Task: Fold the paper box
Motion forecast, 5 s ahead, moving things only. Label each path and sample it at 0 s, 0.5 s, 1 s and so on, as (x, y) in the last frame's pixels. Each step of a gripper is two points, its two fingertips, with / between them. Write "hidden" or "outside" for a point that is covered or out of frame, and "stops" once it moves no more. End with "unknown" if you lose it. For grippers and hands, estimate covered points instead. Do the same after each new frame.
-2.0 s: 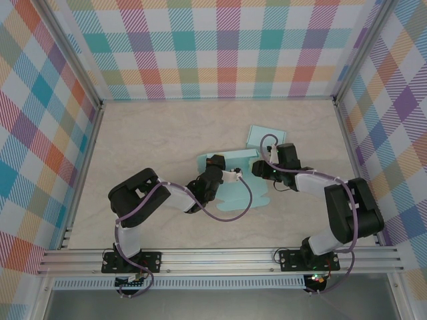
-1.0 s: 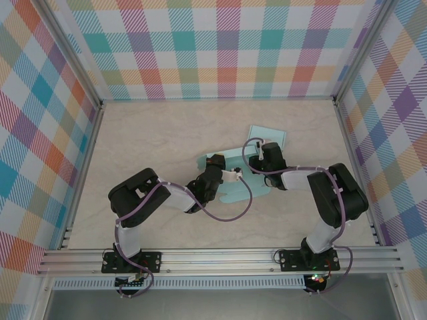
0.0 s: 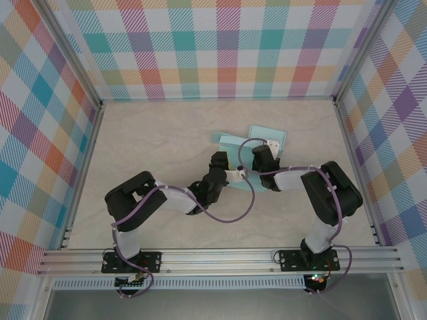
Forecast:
teal foldable paper box: (244, 164) (246, 173) (243, 181) (241, 184) (239, 185) (234, 185) (232, 185) (232, 187) stops
robot's left gripper: (225, 152)/(228, 161) (178, 136)/(205, 143) (174, 154)/(198, 153) (188, 162)/(210, 162) (193, 167)/(215, 167) (194, 166)/(216, 164) (172, 185)/(189, 179) (188, 190)/(201, 186) (198, 186)/(209, 183) (205, 180)/(214, 177) (192, 183)/(206, 178)
robot's right gripper: (263, 157)/(265, 158) (266, 164)/(267, 165) (261, 169)/(262, 169) (259, 173)/(260, 173) (256, 174)/(257, 174) (251, 172)/(253, 172) (251, 172)/(253, 172) (250, 173)/(251, 173) stops

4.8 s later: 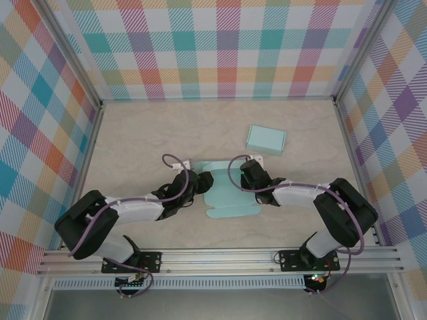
teal foldable paper box: (230, 188) (229, 189) (227, 190) (226, 191) (225, 190) (224, 190) (223, 191) (224, 191) (224, 191) (222, 189) (217, 186)
robot's left gripper: (198, 179)/(209, 175) (193, 185)/(207, 181) (205, 177)/(214, 175) (209, 180)/(216, 178) (198, 175)/(211, 176) (148, 166)/(164, 162) (165, 169)/(179, 167) (183, 175)/(194, 174) (191, 183)/(201, 183) (190, 177)/(201, 181) (197, 170)/(202, 173)
robot's right gripper: (248, 176)/(249, 176) (245, 174)/(247, 174) (244, 175)/(246, 175) (243, 179)/(244, 179) (244, 177)/(245, 177) (242, 178)/(244, 178) (241, 178)/(242, 178) stops

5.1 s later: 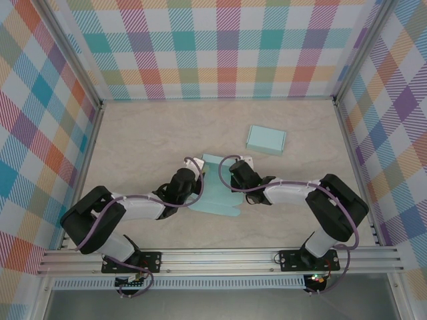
teal foldable paper box: (216, 185) (215, 185) (213, 188) (210, 189) (205, 191) (205, 193) (205, 195) (202, 194) (204, 193) (215, 199) (225, 200)
robot's left gripper: (197, 169)/(201, 171) (197, 163)/(204, 166) (198, 160)/(200, 161) (193, 163)/(194, 163) (186, 164)/(188, 164) (183, 169)/(190, 169) (179, 176)/(189, 176) (182, 175)/(183, 175) (176, 177)/(188, 174) (176, 173)/(198, 170) (163, 173)/(187, 169)
robot's right gripper: (237, 178)/(239, 178) (236, 179)/(237, 178) (235, 180)/(236, 180) (232, 182)/(233, 182) (225, 182)/(226, 182) (227, 183)/(228, 183) (227, 184)/(228, 184) (223, 183)/(224, 183) (225, 183)/(226, 183) (237, 185)/(238, 185) (248, 204)/(249, 203)

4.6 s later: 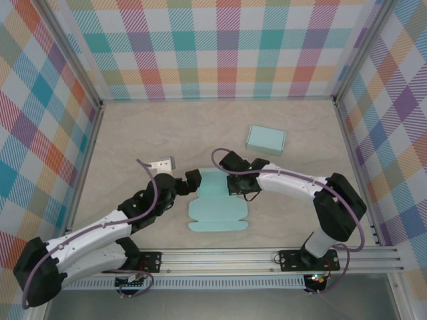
teal foldable paper box: (218, 201) (227, 200) (237, 200) (241, 198) (233, 194) (228, 192) (228, 192) (231, 194) (235, 190) (240, 183) (242, 180)
robot's left gripper: (173, 173)/(195, 170) (163, 173)/(186, 170) (162, 172)/(186, 170) (160, 170)/(184, 168) (159, 171)/(183, 168) (169, 172)/(185, 171) (184, 181)/(192, 181) (198, 192)/(203, 192) (220, 200)/(225, 201) (205, 182)/(219, 184) (196, 158)/(208, 168)
robot's right gripper: (237, 187)/(238, 187) (250, 204)/(251, 204) (255, 199)/(256, 198) (266, 195)/(267, 194) (243, 187)/(251, 180) (230, 163)/(250, 152) (270, 164)/(293, 168) (256, 192)/(262, 195) (241, 167)/(246, 169) (266, 156)/(280, 161) (271, 171)/(292, 176)

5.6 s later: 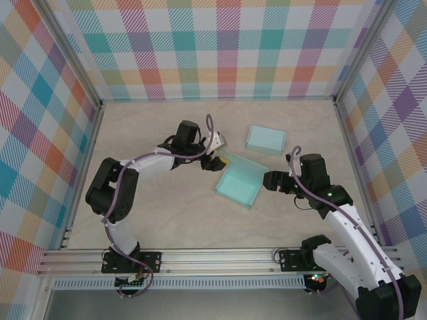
teal foldable paper box: (242, 179) (242, 181) (243, 179) (243, 177) (240, 173) (236, 163) (226, 159) (226, 163) (225, 167) (222, 170) (222, 170)
robot's left gripper: (223, 150)/(227, 162) (224, 158)/(226, 163) (224, 159)/(225, 163) (223, 159)/(224, 162) (224, 159)/(224, 159) (216, 155)/(216, 155) (207, 154)/(208, 154) (208, 157)/(208, 157) (207, 162)/(207, 162) (198, 175)/(210, 174) (187, 177)/(204, 175)
robot's right gripper: (265, 178)/(281, 179) (261, 180)/(276, 180) (262, 176)/(275, 175) (264, 172)/(273, 171) (262, 171)/(268, 170) (252, 154)/(256, 154) (238, 151)/(243, 150) (238, 156)/(242, 155) (238, 164)/(241, 164) (240, 172)/(243, 172) (238, 172)/(243, 172)

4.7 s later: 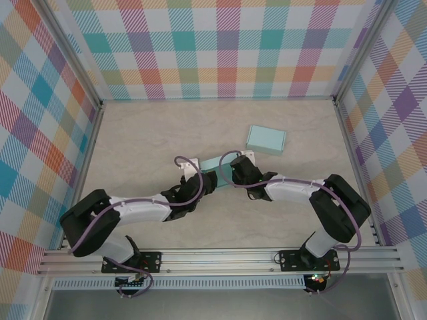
teal foldable paper box: (221, 171) (222, 170) (223, 170) (222, 170) (223, 170) (225, 169) (226, 169) (226, 167) (227, 162) stops
robot's left gripper: (196, 174)/(211, 172) (179, 176)/(195, 173) (176, 160)/(188, 162) (188, 170)/(195, 173) (196, 166)/(201, 168) (199, 168)/(201, 168) (202, 165)/(202, 165) (200, 163)/(200, 163) (202, 162)/(202, 162) (203, 162)/(203, 162) (205, 157)/(206, 157)
robot's right gripper: (239, 172)/(242, 172) (235, 172)/(245, 171) (241, 169)/(255, 167) (246, 163)/(258, 160) (241, 160)/(252, 156) (239, 154)/(247, 151) (239, 153)/(244, 151) (240, 154)/(248, 152) (240, 150)/(252, 146) (242, 147)/(247, 145) (241, 148)/(242, 148)

